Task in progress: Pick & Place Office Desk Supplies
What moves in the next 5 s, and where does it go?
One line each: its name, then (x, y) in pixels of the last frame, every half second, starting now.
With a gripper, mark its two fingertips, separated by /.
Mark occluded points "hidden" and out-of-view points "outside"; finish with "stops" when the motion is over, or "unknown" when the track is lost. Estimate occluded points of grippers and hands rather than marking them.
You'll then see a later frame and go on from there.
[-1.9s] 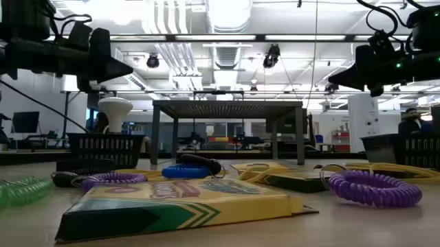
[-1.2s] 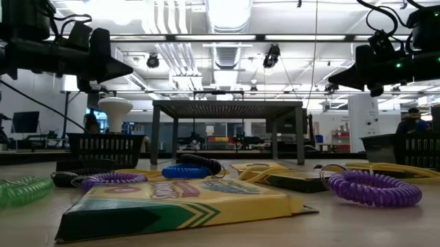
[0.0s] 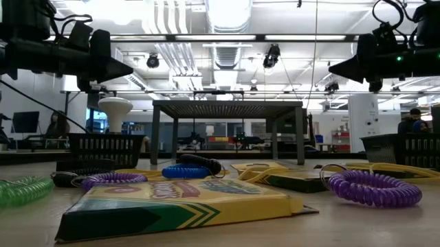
robot's left gripper: (132, 72)/(133, 71) (132, 72)/(133, 71) (132, 64)/(133, 63) (143, 29)/(143, 28) (153, 27)/(153, 26) (167, 26)/(167, 24) (186, 41)/(186, 29) (194, 46)/(193, 34) (202, 88)/(203, 83) (191, 134)/(188, 136) (196, 157)/(194, 164)
robot's right gripper: (328, 71)/(328, 71) (328, 71)/(328, 71) (327, 59)/(327, 59) (321, 51)/(321, 51) (311, 55)/(311, 55) (302, 58)/(302, 58) (300, 60)/(301, 61) (302, 61)/(303, 65) (308, 56)/(307, 66) (314, 49)/(309, 62) (312, 61)/(307, 73)

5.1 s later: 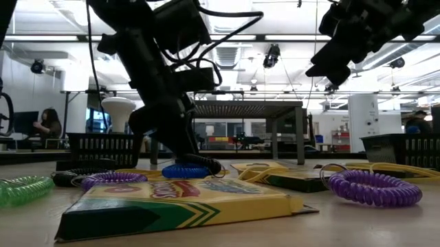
black rectangular eraser: (191, 163) (192, 135) (193, 107) (133, 95) (126, 122) hidden hidden hidden hidden hidden hidden
robot's left gripper: (196, 156)/(194, 163) (193, 165)/(191, 169) (199, 119)/(199, 119) (130, 105)/(130, 105) (121, 128)/(122, 128) (128, 118)/(130, 117) (133, 95)/(131, 82) (99, 155)/(99, 147) (92, 153)/(93, 147) (76, 164)/(83, 157) (74, 167)/(81, 160)

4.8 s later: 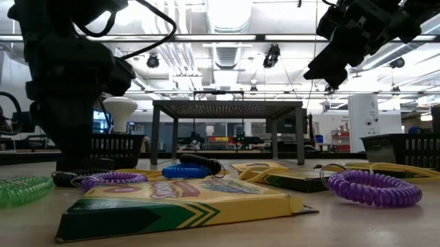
black rectangular eraser: (85, 166) (85, 166) (88, 165) (125, 117) (120, 112) (110, 118) (109, 120) hidden hidden hidden hidden
robot's left gripper: (76, 164)/(84, 156) (76, 176)/(82, 170) (85, 172)/(85, 172) (132, 117)/(132, 116) (124, 93)/(125, 93) (108, 120)/(109, 120) (107, 120)/(110, 120) (110, 115)/(116, 116) (115, 108)/(122, 109) stops
robot's right gripper: (309, 68)/(305, 77) (309, 69)/(305, 77) (309, 68)/(305, 77) (309, 68)/(305, 77) (308, 69)/(305, 78) (308, 69)/(305, 78) (308, 69)/(305, 78) (306, 67)/(303, 76) (344, 50)/(333, 63) (374, 100)/(353, 110) (385, 158)/(357, 162)

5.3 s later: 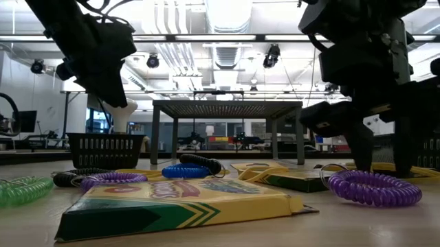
yellow rubber band: (395, 171) (395, 171) (393, 169) (323, 117) (209, 33) (162, 88) (144, 99) (152, 99) (152, 95) (154, 89) (153, 91)
robot's left gripper: (119, 107)/(126, 106) (121, 106)/(129, 105) (121, 107)/(128, 106) (121, 107)/(128, 106) (120, 80)/(127, 78) (122, 57)/(127, 54) (132, 49)/(133, 44) (132, 53)/(133, 50) (133, 58)/(135, 56) (135, 69)/(141, 65) (143, 61)/(144, 54)
robot's right gripper: (402, 175)/(370, 177) (396, 172)/(375, 174) (369, 176)/(367, 176) (319, 111)/(319, 111) (209, 13)/(209, 13) (163, 59)/(163, 59) (148, 66)/(148, 66) (152, 67)/(152, 67) (153, 63)/(153, 63) (155, 51)/(155, 51) (157, 61)/(157, 61)

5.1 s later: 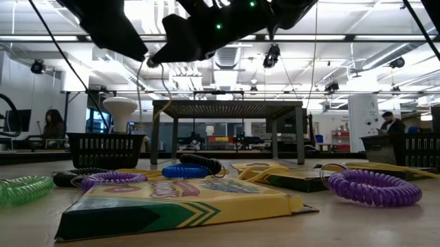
yellow rubber band: (153, 91) (149, 86) (149, 80) (135, 95) (133, 117) (134, 133) hidden hidden hidden hidden hidden
robot's left gripper: (145, 61)/(147, 53) (146, 59)/(149, 54) (151, 53)/(151, 53) (148, 58)/(148, 58) (124, 80)/(124, 80) (117, 93)/(124, 90) (152, 78)/(158, 64) (158, 130)/(150, 124) (162, 155)/(149, 150) (160, 179)/(150, 178) (161, 184)/(156, 186)
robot's right gripper: (155, 58)/(155, 58) (153, 46)/(153, 46) (157, 48)/(157, 48) (194, 33)/(196, 37) (274, 35)/(273, 42) (297, 51)/(295, 58) (298, 52)/(295, 61) (301, 64)/(299, 70) (301, 67)/(298, 74) stops

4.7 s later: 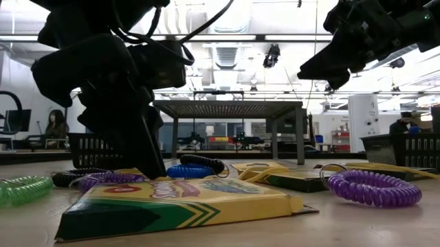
yellow rubber band: (180, 175) (180, 175) (180, 175) (180, 174) (180, 173) (190, 128) (168, 103) (137, 95) (130, 108) hidden hidden
robot's left gripper: (161, 182)/(155, 181) (158, 184)/(152, 187) (151, 189)/(143, 191) (154, 191)/(147, 195) (160, 165)/(159, 165) (180, 80)/(180, 80) (162, 61)/(162, 61) (148, 49)/(148, 49) (134, 74)/(134, 74) (132, 77)/(132, 77) (131, 77)/(133, 76)
robot's right gripper: (301, 71)/(298, 76) (301, 71)/(299, 77) (302, 75)/(300, 80) (302, 75)/(300, 80) (302, 75)/(300, 80) (302, 75)/(300, 80) (302, 77)/(301, 81) (304, 81)/(302, 85) stops

